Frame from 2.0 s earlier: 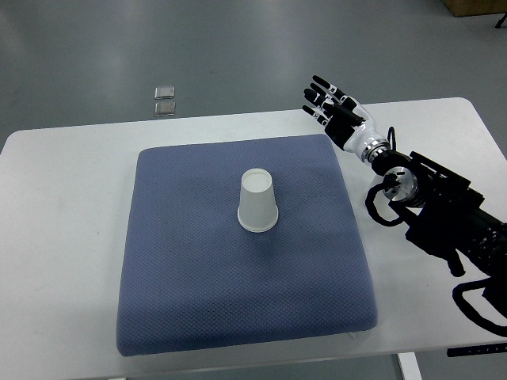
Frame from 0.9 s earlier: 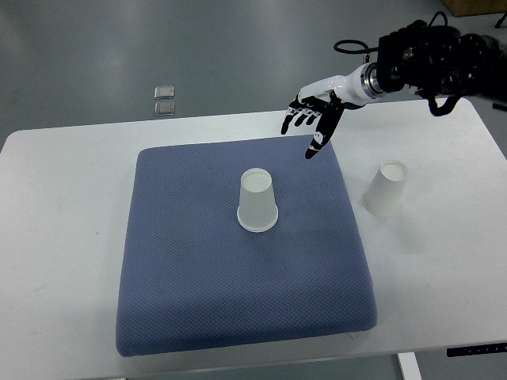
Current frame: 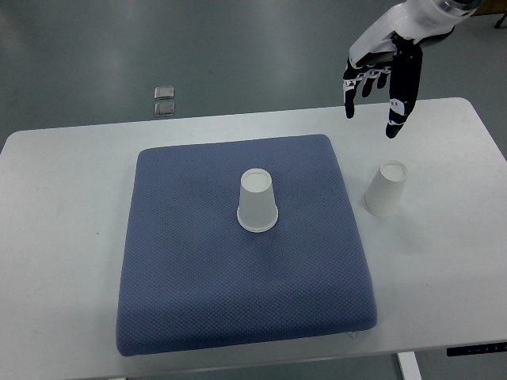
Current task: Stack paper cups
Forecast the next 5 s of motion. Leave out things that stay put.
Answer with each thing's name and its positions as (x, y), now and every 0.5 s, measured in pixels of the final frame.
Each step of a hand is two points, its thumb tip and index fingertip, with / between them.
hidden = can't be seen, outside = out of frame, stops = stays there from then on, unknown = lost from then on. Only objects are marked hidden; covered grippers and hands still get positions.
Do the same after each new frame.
white paper cup: (386, 189) (386, 189) (386, 189) (386, 189) (386, 190) (387, 192) (390, 191) (393, 128) (365, 78) (319, 91) (267, 120)
black and white robot hand: (390, 137)/(349, 117) (416, 131)/(387, 109) (408, 157)/(388, 134) (400, 180)/(388, 155) (393, 188)/(382, 163) (391, 196)/(380, 170) (391, 191)/(382, 172) (395, 128)/(381, 108) (370, 76)/(350, 56) (324, 89)/(302, 69) (272, 119)/(250, 99)

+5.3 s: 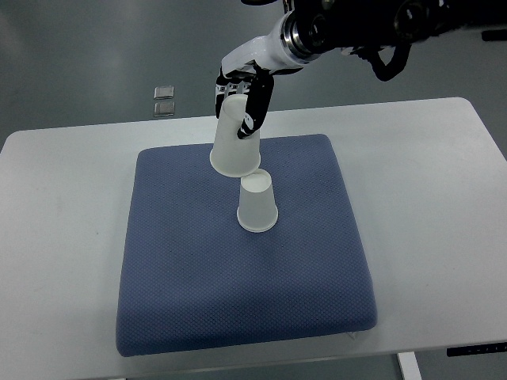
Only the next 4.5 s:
white paper cup: (236, 138) (248, 157) (251, 162) (256, 170) (258, 176) (258, 180) (257, 189) (257, 199) stops
black and white robot hand: (241, 137)/(218, 117) (253, 156)/(231, 137) (256, 160)/(236, 142) (262, 170)/(241, 150) (267, 177)/(245, 156) (268, 179)/(247, 154) (256, 174)/(235, 145) (245, 110)/(231, 78) (305, 56)/(286, 52) (318, 76)/(310, 88)

